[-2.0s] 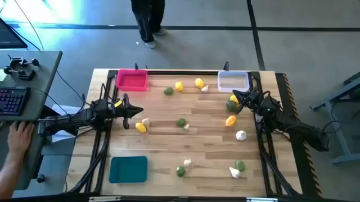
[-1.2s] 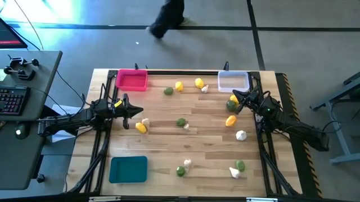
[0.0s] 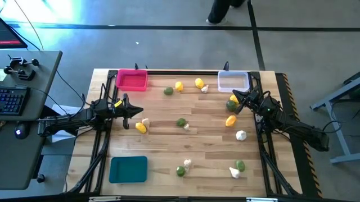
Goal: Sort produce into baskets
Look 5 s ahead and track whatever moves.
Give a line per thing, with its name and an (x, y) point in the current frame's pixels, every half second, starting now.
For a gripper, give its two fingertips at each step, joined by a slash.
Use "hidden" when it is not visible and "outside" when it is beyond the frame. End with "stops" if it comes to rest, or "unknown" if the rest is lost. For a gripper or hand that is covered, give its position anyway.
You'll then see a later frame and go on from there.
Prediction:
robot's right gripper: (233, 90)/(233, 90) (233, 90)/(233, 90) (233, 90)/(233, 90) (234, 89)/(234, 89) (233, 92)/(233, 92) (223, 101)/(223, 100) (214, 108)/(217, 103) (205, 116)/(207, 110) (199, 122)/(201, 117) (193, 126)/(195, 120) (187, 124)/(188, 117)

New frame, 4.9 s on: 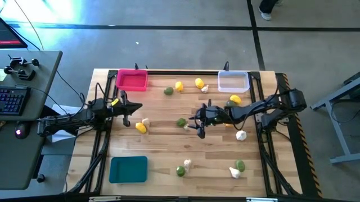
green lime: (181, 122) (181, 122) (181, 122) (181, 122) (181, 122) (182, 120) (187, 109) (191, 98) (195, 89) hidden hidden
robot's right gripper: (188, 125)/(189, 119) (177, 117)/(178, 111) (175, 114)/(174, 112) (177, 112)/(177, 109) (182, 121)/(179, 113) (182, 126)/(179, 117) (183, 126)/(179, 119) (180, 117)/(179, 112) (201, 86)/(202, 82) (223, 70)/(226, 67) (225, 76)/(229, 75)

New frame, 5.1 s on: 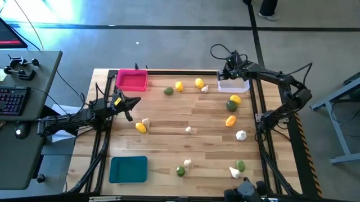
robot's left gripper: (141, 98)/(141, 98) (141, 98)/(141, 98) (141, 98)/(141, 98) (141, 98)/(141, 98) (141, 100)/(141, 100) (143, 102)/(143, 102) (144, 103)/(144, 103) stops
robot's right gripper: (224, 75)/(228, 74) (222, 78)/(226, 77) (222, 78)/(227, 77) (221, 75)/(227, 74) (220, 73)/(220, 72) (206, 78)/(206, 78) (200, 90)/(200, 90) (206, 102)/(207, 102) (218, 108)/(222, 103) (227, 108)/(234, 103) (228, 108)/(236, 103)

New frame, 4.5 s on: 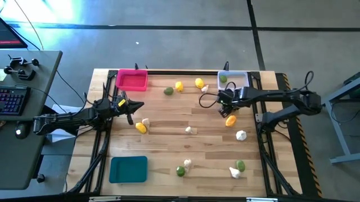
dark green lime: (231, 105) (231, 105) (231, 105) (231, 105) (231, 105) hidden hidden hidden hidden hidden (224, 84)
robot's right gripper: (227, 108)/(234, 103) (228, 108)/(236, 103) (226, 109)/(234, 104) (226, 110)/(233, 105) (225, 111)/(229, 108) (219, 94)/(224, 91) (225, 84)/(229, 81) (225, 83)/(227, 78) (227, 86)/(228, 82) stops

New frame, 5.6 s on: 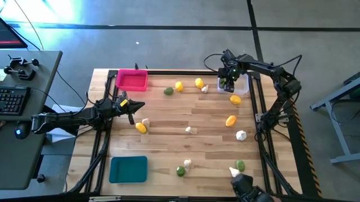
green lime: (168, 91) (168, 91) (168, 91) (168, 91) (168, 91) (168, 91) (169, 91) (172, 90) (178, 85) (185, 81) (189, 76)
robot's left gripper: (145, 104)/(145, 104) (146, 105)/(146, 105) (150, 104)/(150, 104) (159, 104)/(159, 104) (167, 92)/(168, 94) (166, 87)/(168, 94) (166, 88)/(169, 95) (169, 91)/(170, 94) (180, 90)/(180, 93) (186, 81)/(186, 84) (189, 74)/(188, 78)
robot's right gripper: (226, 87)/(226, 82) (219, 79)/(219, 79) (211, 78)/(211, 78) (207, 85)/(207, 85) (205, 88)/(205, 88) (205, 89)/(205, 89) (205, 89)/(205, 89) (204, 92)/(204, 92) (201, 91)/(201, 91) (199, 84)/(201, 80) (195, 77)/(199, 68)

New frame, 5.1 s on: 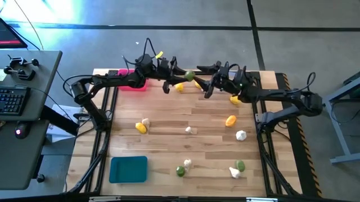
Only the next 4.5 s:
green lime: (190, 75) (191, 75) (191, 75) (191, 75) (191, 75) (191, 75) (196, 74) (210, 71) (227, 68) (225, 73)
robot's right gripper: (194, 77)/(197, 68) (189, 76)/(192, 67) (189, 75)/(191, 70) (189, 77)/(191, 70) (188, 78)/(191, 70) (189, 76)/(190, 71) (191, 74)/(193, 70) (213, 71)/(216, 68) (226, 73)/(230, 72) (226, 72)/(230, 71)

